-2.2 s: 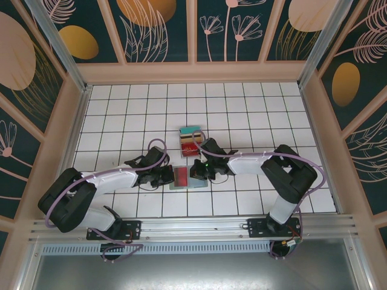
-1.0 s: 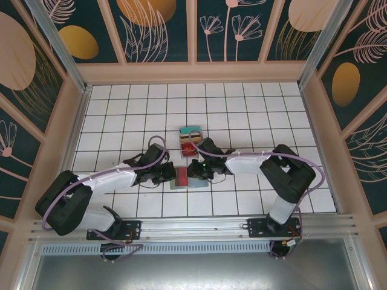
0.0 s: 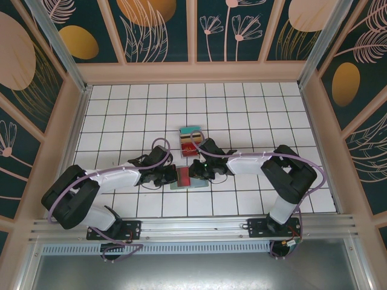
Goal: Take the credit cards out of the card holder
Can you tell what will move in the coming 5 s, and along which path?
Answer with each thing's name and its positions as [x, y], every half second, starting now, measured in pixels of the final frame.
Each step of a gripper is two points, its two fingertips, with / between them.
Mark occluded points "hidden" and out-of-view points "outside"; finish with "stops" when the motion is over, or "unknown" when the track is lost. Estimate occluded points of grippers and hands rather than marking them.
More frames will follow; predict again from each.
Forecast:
red credit card: [184, 176] [184, 176] [184, 176] [184, 176] [184, 176] [184, 176] [184, 176] [189, 176] [201, 171] [200, 152] [193, 145]
robot's left gripper: [174, 173]/[174, 173] [174, 173]/[174, 173] [174, 173]/[174, 173] [173, 173]/[174, 173] [173, 173]/[174, 173] [173, 173]/[174, 173] [173, 173]/[173, 173] [172, 173]/[172, 173] [172, 172]/[172, 172] [163, 161]/[176, 157] [141, 157]/[158, 147]
robot's right gripper: [189, 173]/[192, 174] [187, 175]/[189, 175] [190, 175]/[191, 175] [193, 174]/[194, 174] [190, 174]/[192, 174] [188, 175]/[190, 175] [189, 175]/[189, 175] [194, 174]/[194, 174] [207, 172]/[207, 172] [206, 143]/[206, 143] [195, 137]/[195, 137]

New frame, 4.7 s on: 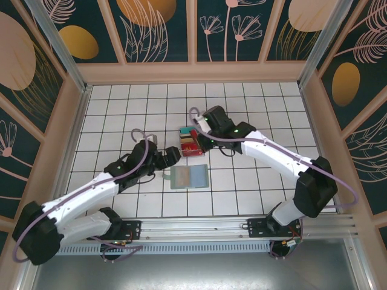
red credit card: [197, 140] [190, 149] hidden hidden hidden [192, 150] stops
robot's left gripper: [155, 155]/[173, 147] [136, 158]/[151, 147] [132, 163]/[147, 151] [130, 165]/[145, 153] [130, 165]/[145, 153] [130, 165]/[145, 153] [137, 166]/[153, 155] [152, 167]/[166, 158] [166, 170]/[174, 167] [171, 172]/[177, 170] [173, 175]/[180, 172]
robot's right gripper: [200, 137]/[200, 137] [194, 140]/[194, 140] [195, 143]/[195, 143] [193, 147]/[193, 147] [193, 146]/[193, 143] [194, 138]/[195, 135] [198, 140]/[204, 136] [206, 166]/[212, 165] [204, 175]/[210, 175] stops

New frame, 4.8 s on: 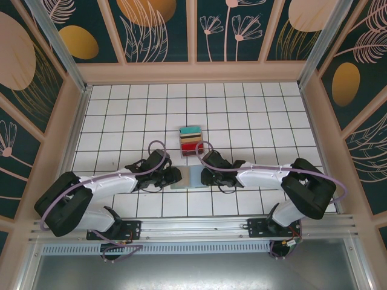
robot's left gripper: [171, 174]/[178, 172] [177, 173]/[184, 171] [180, 172]/[187, 169] [192, 163]/[198, 161] [177, 161]/[179, 160] [172, 170]/[173, 170] stops
robot's right gripper: [204, 176]/[210, 176] [204, 176]/[210, 176] [203, 176]/[209, 176] [203, 175]/[210, 175] [200, 164]/[205, 164] [189, 170]/[191, 170] [187, 172]/[189, 172] [188, 176]/[190, 176] [187, 176]/[189, 177] [189, 176]/[189, 176] [194, 175]/[194, 175]

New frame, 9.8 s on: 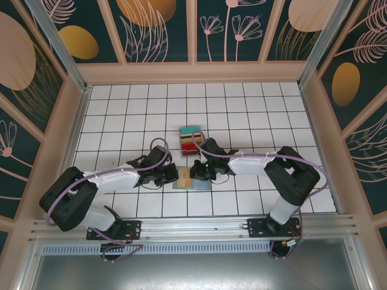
green card holder: [192, 178] [192, 179] [194, 179] [195, 179] [196, 178] [196, 178] [196, 178] [197, 178] [199, 178] stops
gold credit card: [184, 177] [185, 178] [187, 178] [187, 178] [188, 178] [189, 178] [189, 178] [191, 177] [193, 177] stops
robot's left gripper: [174, 172]/[175, 172] [175, 173]/[175, 173] [176, 173]/[177, 173] [178, 174]/[178, 173] [179, 173]/[179, 173] [179, 173]/[180, 173] [179, 173]/[180, 173] [179, 173]/[180, 173] [180, 174]/[180, 174] [179, 175]/[179, 175] [183, 168]/[183, 168]
robot's right gripper: [190, 175]/[192, 175] [194, 175]/[195, 175] [194, 176]/[195, 176] [195, 176]/[195, 176] [195, 173]/[197, 174] [194, 175]/[196, 176] [194, 177]/[196, 178] [194, 177]/[194, 177] [198, 176]/[198, 176] [202, 175]/[202, 175] [202, 176]/[202, 176]

